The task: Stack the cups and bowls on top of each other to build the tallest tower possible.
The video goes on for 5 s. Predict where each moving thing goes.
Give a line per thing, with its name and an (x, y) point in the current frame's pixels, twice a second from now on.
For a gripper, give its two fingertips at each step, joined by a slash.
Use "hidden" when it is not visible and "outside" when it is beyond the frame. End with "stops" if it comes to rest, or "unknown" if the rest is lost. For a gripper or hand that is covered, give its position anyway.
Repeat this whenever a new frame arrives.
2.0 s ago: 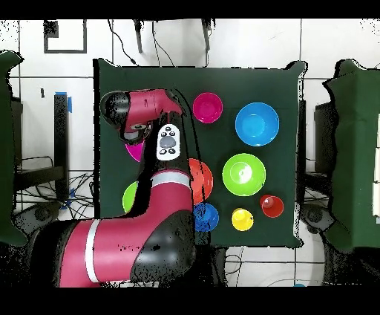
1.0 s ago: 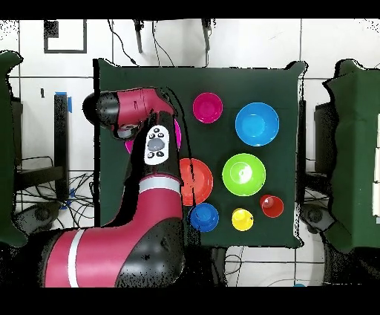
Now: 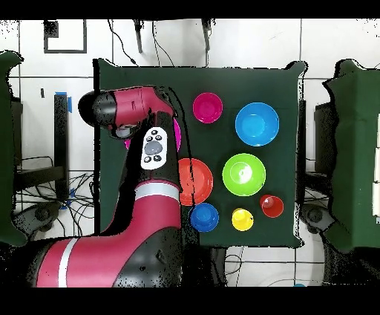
gripper: (141, 127)/(141, 127) (138, 127)/(138, 127) (137, 129)/(137, 129) (141, 132)/(141, 132) (146, 134)/(146, 134) (145, 134)/(145, 134) stops

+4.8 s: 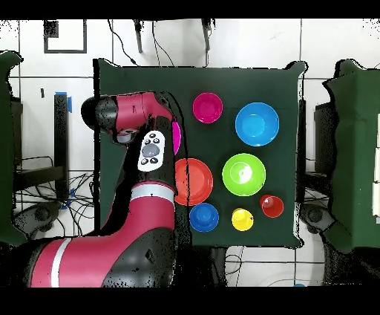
gripper: (143, 136)/(143, 136) (143, 136)/(143, 136) (143, 140)/(143, 140) (141, 140)/(145, 140) (137, 144)/(148, 143) (138, 146)/(149, 145) (138, 149)/(148, 148) (135, 145)/(146, 144) (133, 139)/(144, 138) (142, 132)/(153, 131) (173, 125)/(185, 126)

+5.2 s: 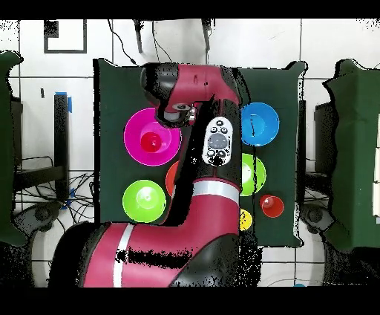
dark pink cup: (208, 108) (208, 108) (208, 108) (208, 108) (208, 108) (208, 108) (209, 108) (210, 108) (214, 107) (215, 102) (217, 98)
gripper: (179, 125)/(191, 126) (191, 126)/(203, 127) (191, 127)/(203, 128) (190, 125)/(202, 126) (196, 123)/(207, 123) (205, 124)/(216, 125) (209, 123)/(220, 123) (203, 123)/(214, 123) (199, 122)/(210, 121) stops

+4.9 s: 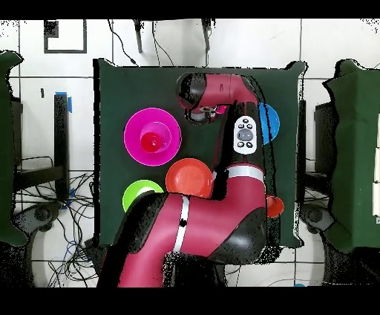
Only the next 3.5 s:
gripper: (198, 120)/(208, 120) (199, 114)/(210, 114) (200, 108)/(212, 107) (200, 104)/(211, 102) (196, 104)/(207, 102) (195, 105)/(206, 103) (195, 103)/(205, 102) (192, 100)/(202, 98)

